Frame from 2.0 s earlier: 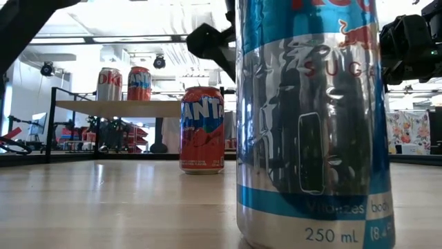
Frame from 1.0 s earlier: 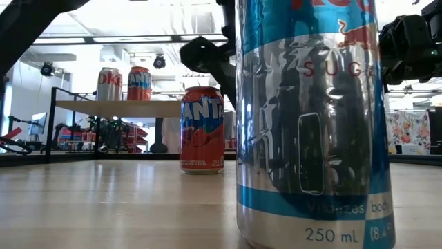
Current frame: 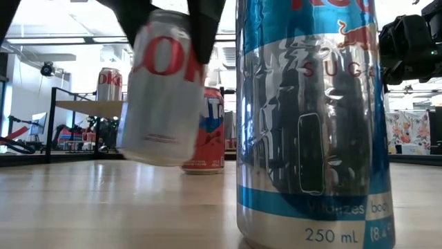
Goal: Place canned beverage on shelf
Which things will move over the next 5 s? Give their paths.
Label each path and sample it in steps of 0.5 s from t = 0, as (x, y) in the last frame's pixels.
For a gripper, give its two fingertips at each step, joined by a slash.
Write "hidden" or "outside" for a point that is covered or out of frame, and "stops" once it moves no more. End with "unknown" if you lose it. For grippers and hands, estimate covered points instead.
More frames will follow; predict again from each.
silver Diet Coke can: (164, 89) (135, 100) (105, 111) (82, 116) (84, 118) (97, 100) (103, 82) (101, 68) (100, 66) (95, 72) (92, 76)
robot's left gripper: (149, 68)/(196, 60) (108, 66)/(158, 56) (93, 90)/(134, 83) (70, 106)/(102, 101) (75, 108)/(102, 105) (86, 91)/(112, 88) (93, 74)/(119, 72) (90, 60)/(115, 58) (89, 58)/(114, 56) (79, 66)/(104, 66) (81, 71)/(106, 72)

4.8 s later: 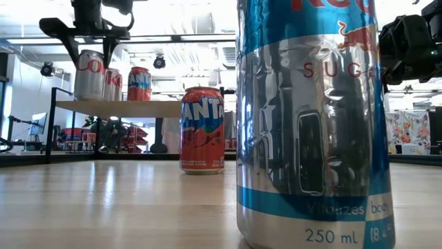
robot's left gripper: (78, 68)/(103, 69) (85, 74)/(109, 75) (83, 74)/(108, 75) (82, 75)/(106, 76) (81, 75)/(106, 76) (75, 75)/(107, 77) (78, 74)/(109, 75) (74, 72)/(107, 73) (72, 58)/(106, 54) (75, 48)/(113, 42) (98, 49)/(144, 38)

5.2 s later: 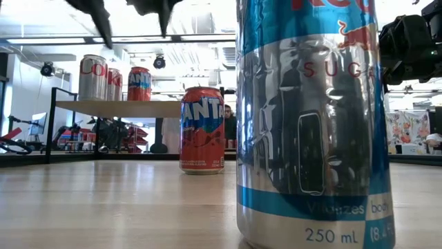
red Fanta can: (202, 131) (202, 131) (202, 131) (202, 131) (201, 131) (200, 131) (179, 89) (155, 55) (135, 57) (124, 65) (128, 71)
robot's left gripper: (113, 48)/(163, 38) (162, 48)/(212, 38) (175, 79)/(222, 75) (176, 106)/(223, 106) (178, 120)/(225, 119) (181, 124)/(218, 124) (164, 85)/(201, 82) (133, 47)/(165, 44) (113, 56)/(140, 53) (111, 65)/(134, 64) (115, 69)/(137, 68)

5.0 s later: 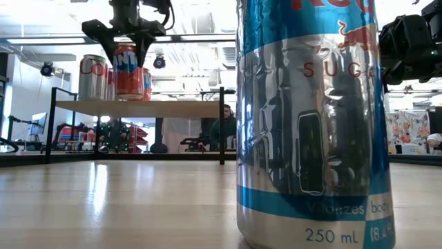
robot's left gripper: (115, 69)/(137, 68) (118, 72)/(140, 72) (119, 73)/(141, 72) (118, 73)/(140, 73) (117, 74)/(139, 74) (116, 75)/(138, 75) (115, 75)/(137, 75) (114, 75)/(139, 75) (112, 74)/(143, 73) (103, 64)/(137, 61) (65, 63)/(103, 60)

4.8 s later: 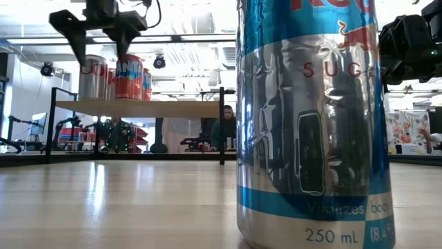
white Celsius Peach Vibe can: hidden hidden hidden hidden hidden hidden hidden hidden hidden (42, 89) (127, 107)
robot's left gripper: (81, 66)/(117, 63) (39, 52)/(84, 49) outside outside outside outside outside outside outside (43, 51)/(76, 39) (118, 78)/(146, 70)

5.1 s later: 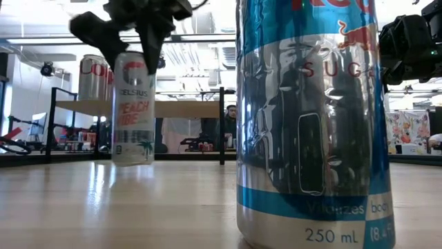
white Celsius Peach Vibe can: (133, 109) (144, 116) (146, 123) (139, 124) stops
robot's left gripper: (124, 81)/(150, 74) (135, 91)/(159, 86) (136, 101)/(161, 97) (121, 94)/(159, 89) (102, 71)/(152, 59) (93, 18)/outside (140, 0)/outside outside outside outside (233, 13)/outside

